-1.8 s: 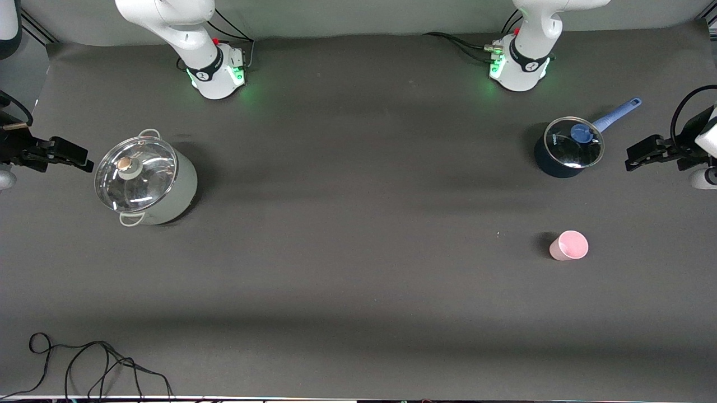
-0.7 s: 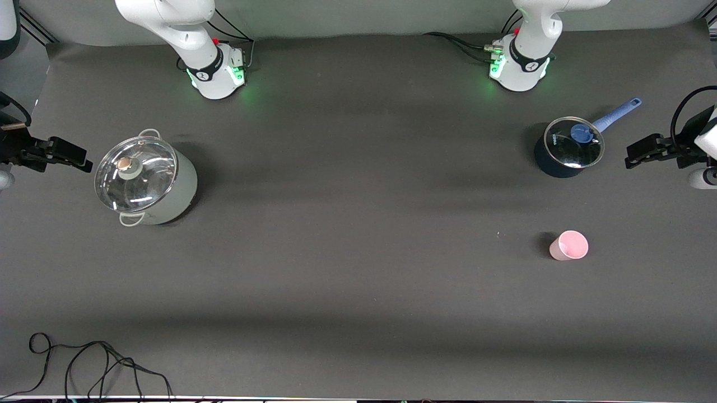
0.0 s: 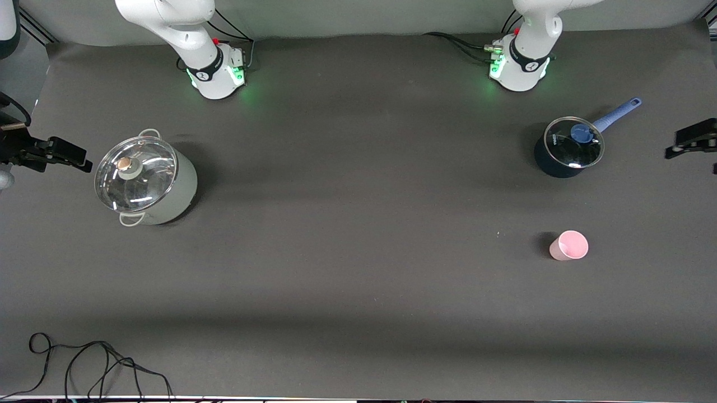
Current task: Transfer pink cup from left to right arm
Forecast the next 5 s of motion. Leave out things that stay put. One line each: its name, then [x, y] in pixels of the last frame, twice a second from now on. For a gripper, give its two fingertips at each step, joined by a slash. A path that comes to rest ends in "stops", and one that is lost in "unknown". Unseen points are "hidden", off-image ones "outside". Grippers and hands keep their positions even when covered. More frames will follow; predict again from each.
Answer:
pink cup: [569, 245] [569, 245] [569, 245] [569, 245] [569, 245] [568, 246] [568, 246] [566, 251] [550, 264] [527, 283] [488, 318]
robot's left gripper: [670, 155]/[714, 170] [694, 163]/outside [675, 187]/[688, 224] [630, 210]/[640, 243] [593, 222]/[603, 251] [578, 235]/[589, 265] [564, 239]/[575, 268] [556, 242]/[567, 270] [547, 249]/[556, 271] [518, 274]/[527, 299] [479, 314]/[491, 343]

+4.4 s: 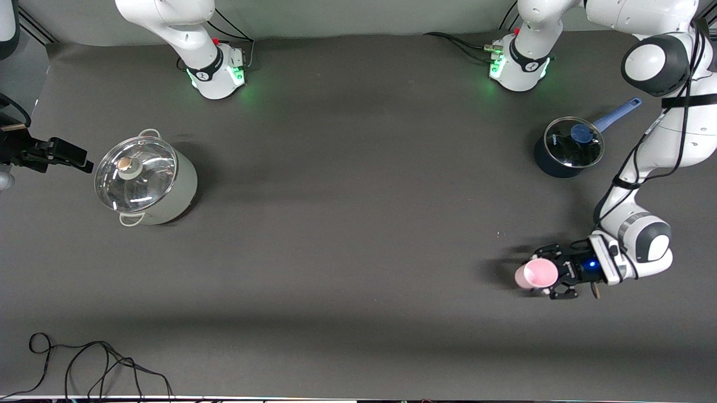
pink cup: [537, 274] [498, 309] [460, 343] [395, 332] [346, 307] [310, 278] [293, 259] [282, 245] stops
robot's left gripper: [524, 265]/[532, 290] [493, 307]/[505, 335] [442, 331]/[458, 361] [377, 323]/[397, 352] [331, 301]/[353, 328] [296, 269]/[318, 295] [277, 247]/[298, 271] [271, 241]/[292, 264] stops
robot's right gripper: [48, 169]/[90, 169] [48, 169]/[90, 169] [48, 169]/[90, 169] [48, 169]/[90, 169] [50, 162]/[86, 175] [66, 155]/[90, 180] [113, 160]/[136, 188] [171, 184]/[196, 214] [223, 184]/[246, 216] [254, 205]/[276, 236] [256, 216]/[277, 246]

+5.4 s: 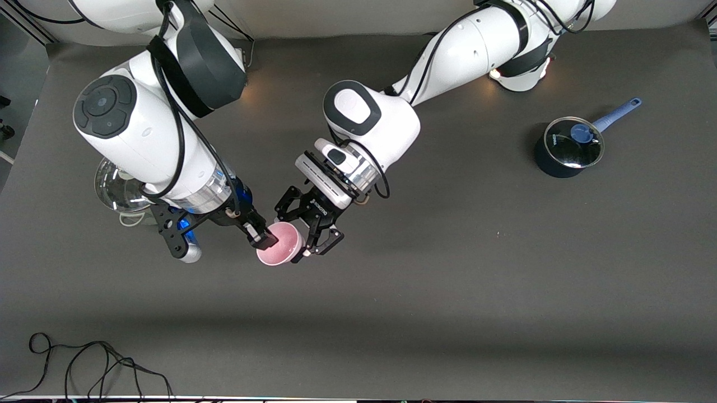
pink cup: [280, 243] [280, 243] [280, 243] [282, 246] [226, 271] [134, 290] [84, 269] [117, 253] [155, 265] [163, 268] [169, 272]
robot's left gripper: [270, 239]/[291, 262] [270, 239]/[290, 262] [270, 239]/[290, 262] [276, 243]/[305, 273] [289, 259]/[320, 289] [358, 319]/[389, 357] [486, 326]/[506, 367] [598, 263]/[608, 301] [698, 193]/outside [716, 158]/outside [681, 161]/outside
robot's right gripper: [262, 225]/[274, 244] [269, 233]/[271, 235] [269, 233]/[271, 235] [271, 235]/[272, 236] [214, 262]/[215, 264] [113, 285]/[114, 287] [63, 264]/[65, 265] [97, 259]/[99, 259] [140, 268]/[142, 268] [151, 275]/[153, 275] [162, 280]/[164, 279]

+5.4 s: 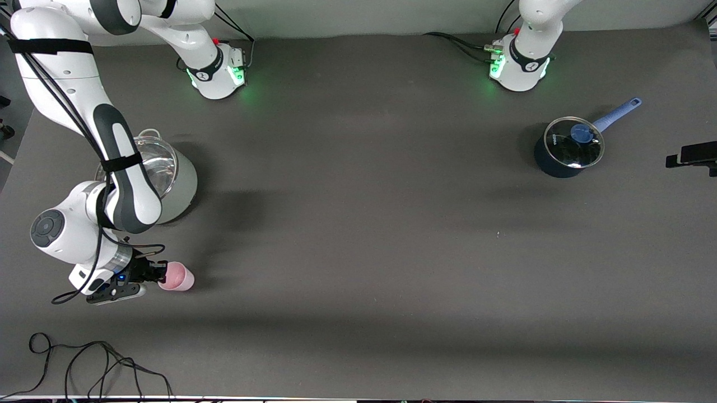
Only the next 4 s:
robot's left gripper: [669, 162]/[710, 171] [658, 166]/[703, 173] [643, 165]/[694, 169] [648, 162]/[696, 165] [644, 159]/[696, 167] [649, 155]/[696, 160] [635, 163]/[683, 166] [629, 169]/[677, 173] [629, 171]/[678, 175]
robot's right gripper: [161, 280]/[163, 280] [145, 284]/[167, 279] [125, 271]/[157, 263] [71, 234]/[109, 224] [35, 189]/[77, 187] [43, 172]/[85, 170] [54, 176]/[95, 174] [54, 175]/[96, 172] [59, 166]/[100, 164]

